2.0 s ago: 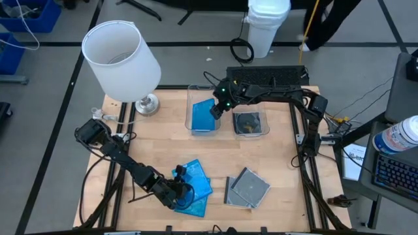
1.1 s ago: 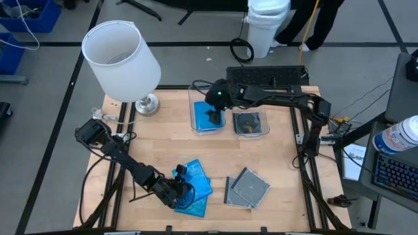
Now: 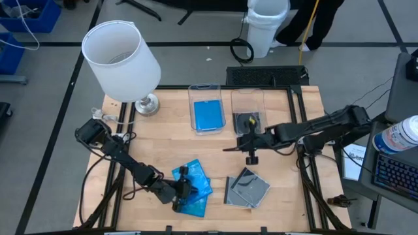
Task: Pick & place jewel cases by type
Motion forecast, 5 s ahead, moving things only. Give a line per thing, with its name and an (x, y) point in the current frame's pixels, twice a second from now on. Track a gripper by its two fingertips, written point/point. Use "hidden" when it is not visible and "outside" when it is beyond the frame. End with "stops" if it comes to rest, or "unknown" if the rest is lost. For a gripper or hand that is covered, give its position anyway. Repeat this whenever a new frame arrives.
robot's left gripper: (199, 189)/(198, 192) (199, 183)/(199, 185) (195, 184)/(195, 186) (195, 184)/(195, 186) (195, 184)/(195, 186) (195, 184)/(195, 186) (196, 184)/(195, 186) (196, 184)/(195, 186) (196, 184)/(195, 186) (196, 184)/(196, 186) (207, 186)/(207, 188)
robot's right gripper: (238, 142)/(238, 142) (217, 135)/(216, 128) (209, 133)/(207, 125) (210, 133)/(209, 125) (209, 132)/(208, 126) (210, 132)/(209, 131) (205, 131)/(205, 131) (204, 136)/(204, 136) (206, 138)/(206, 133) (215, 138)/(215, 129) (254, 167)/(255, 161)

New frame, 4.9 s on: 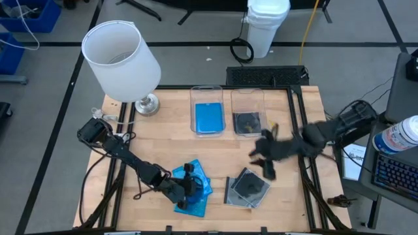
robot's left gripper: (203, 186)/(203, 188) (228, 200)/(227, 202) (234, 196)/(233, 198) (233, 196)/(232, 198) (231, 195)/(230, 197) (229, 191)/(228, 192) (231, 192)/(230, 194) (232, 195)/(231, 196) (235, 194)/(233, 196) (235, 192)/(234, 194) (237, 192)/(236, 193)
robot's right gripper: (250, 163)/(250, 156) (268, 172)/(270, 169) (274, 175)/(274, 173) (273, 185)/(276, 181) (269, 187)/(271, 185) (271, 185)/(274, 183) (272, 183)/(275, 181) stops

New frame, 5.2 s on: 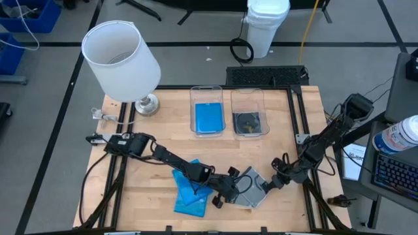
dark grey jewel case: (252, 187) (253, 188) (253, 188) (251, 185) (248, 183) (248, 162) (250, 139) (253, 117) (252, 115) (249, 118) (247, 121)
dark grey jewel case: (240, 192) (240, 192) (240, 192) (239, 187) (237, 183) stops
robot's left gripper: (239, 191)/(238, 193) (239, 191)/(238, 193) (239, 192)/(238, 193) (230, 201)/(228, 202) (222, 207)/(220, 208) (218, 206)/(217, 208) (217, 200)/(216, 202) (202, 186)/(200, 188) (191, 171)/(190, 173) stops
robot's right gripper: (270, 182)/(272, 180) (268, 185)/(270, 184) (268, 184)/(268, 184) (266, 185)/(266, 184) (262, 185)/(262, 184) (262, 171)/(262, 170) (271, 119)/(272, 118) (268, 106)/(268, 105) (260, 113)/(260, 112) (258, 115)/(257, 114) (254, 109)/(254, 103)

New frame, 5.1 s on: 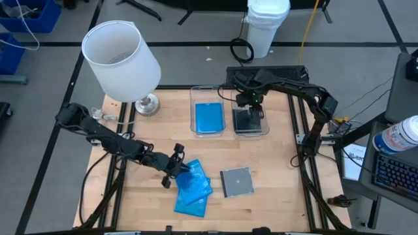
robot's left gripper: (191, 169)/(190, 171) (191, 169)/(191, 171) (193, 164)/(193, 166) (192, 163)/(192, 165) (181, 181)/(180, 183) (173, 181)/(172, 183) (172, 182)/(172, 184) (172, 179)/(172, 181) (176, 171)/(177, 173) (181, 167)/(181, 169) (184, 163)/(184, 165)
robot's right gripper: (254, 110)/(253, 104) (252, 106)/(252, 99) (236, 139)/(236, 138) (232, 167)/(232, 167) (231, 168)/(231, 168) (223, 173)/(223, 173) (213, 183)/(212, 181) (211, 186)/(211, 178) (212, 177)/(213, 171) (212, 167)/(214, 161) (214, 161)/(216, 157)

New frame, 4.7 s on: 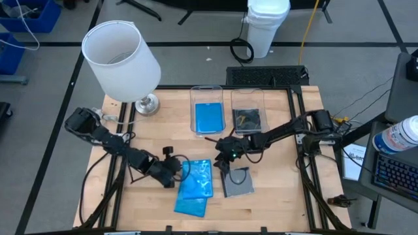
blue jewel case: (197, 179) (199, 180) (202, 180) (205, 181) (205, 181) (207, 180) (210, 178) (209, 178) (207, 170) (211, 134) (211, 117)
robot's left gripper: (182, 166)/(182, 168) (186, 164)/(186, 166) (191, 165)/(191, 167) (189, 174)/(189, 176) (191, 202)/(190, 204) (192, 198)/(191, 200) (194, 191)/(194, 194) (194, 192)/(193, 194) (190, 200)/(189, 202) (190, 201)/(189, 203) (192, 197)/(191, 199)
robot's right gripper: (213, 164)/(214, 159) (214, 162)/(216, 158) (215, 163)/(217, 158) (217, 165)/(219, 160) (217, 167)/(219, 162) (219, 170)/(220, 165) (220, 173)/(221, 169) (219, 173)/(219, 171) (217, 166)/(217, 165) (225, 132)/(225, 131) (220, 95)/(221, 94)

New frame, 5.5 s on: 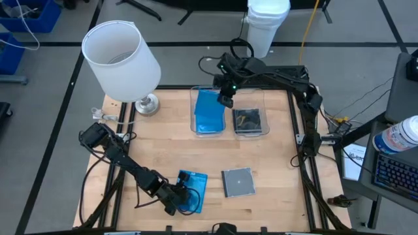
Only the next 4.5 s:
blue jewel case: (210, 108) (210, 114) (209, 118) stops
robot's right gripper: (217, 101)/(217, 100) (216, 109)/(216, 108) (216, 113)/(216, 112) (215, 110)/(215, 104) (213, 111)/(213, 101) (209, 112)/(208, 101) (208, 109)/(206, 98) (207, 108)/(205, 97) (205, 114)/(203, 102) (203, 108)/(202, 96)

